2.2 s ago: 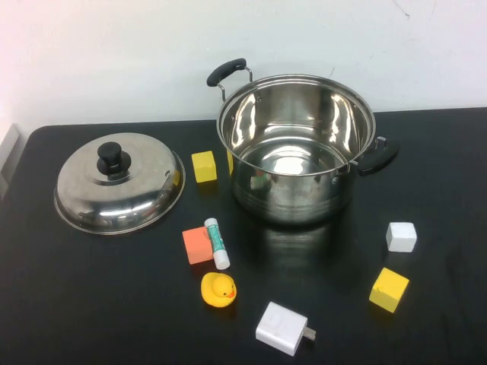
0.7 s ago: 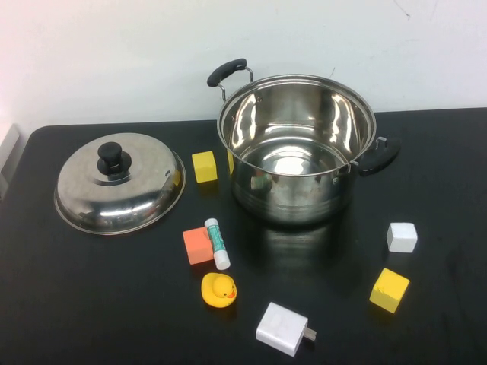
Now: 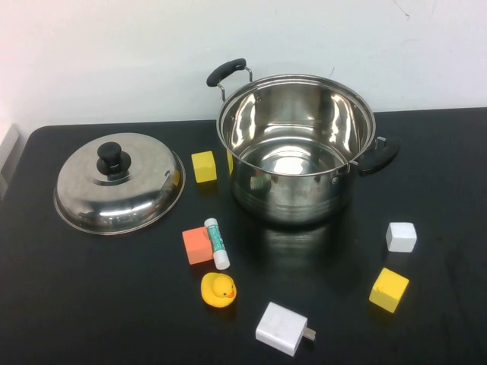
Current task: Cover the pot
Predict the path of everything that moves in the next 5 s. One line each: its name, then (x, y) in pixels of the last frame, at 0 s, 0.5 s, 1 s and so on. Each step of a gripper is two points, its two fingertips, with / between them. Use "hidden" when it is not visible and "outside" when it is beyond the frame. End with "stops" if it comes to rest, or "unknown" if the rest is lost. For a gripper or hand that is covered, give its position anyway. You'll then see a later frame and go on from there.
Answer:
steel pot lid with black knob: (119, 183) (119, 183) (119, 183) (119, 183) (119, 183) (122, 180) (124, 178) (125, 178) (130, 170) (153, 126) (176, 82)
robot's left gripper: outside outside outside outside (52, 103)/(78, 106) (69, 144)/(102, 143) (80, 137)/(107, 136) (91, 143)/(129, 144) (90, 153)/(127, 151) (87, 139)/(109, 137) (74, 32)/(101, 31)

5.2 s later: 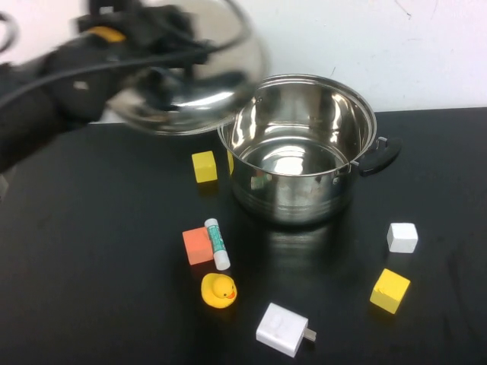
steel pot lid with black knob: (185, 64) (240, 84) (287, 102) (300, 113) (300, 117) (296, 117) (295, 121) (297, 118) (299, 116) stops
robot's left gripper: (150, 18)/(176, 22) (245, 23)/(269, 27) (265, 56)/(288, 61) (281, 65)/(304, 70) (277, 75)/(299, 80) (273, 76)/(295, 80) (276, 79)/(297, 84) (276, 78)/(297, 83) (276, 76)/(297, 81) (270, 76)/(303, 83) (259, 1)/(273, 7)

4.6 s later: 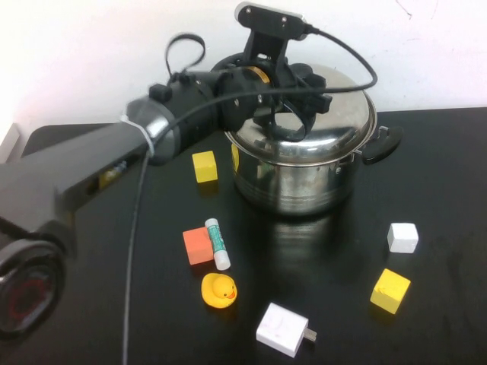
robot's left gripper: (269, 76)/(305, 85) outside outside (77, 225)/(77, 225) (60, 273)/(60, 273) (59, 291)/(59, 291) (0, 317)/(1, 317) outside outside stops

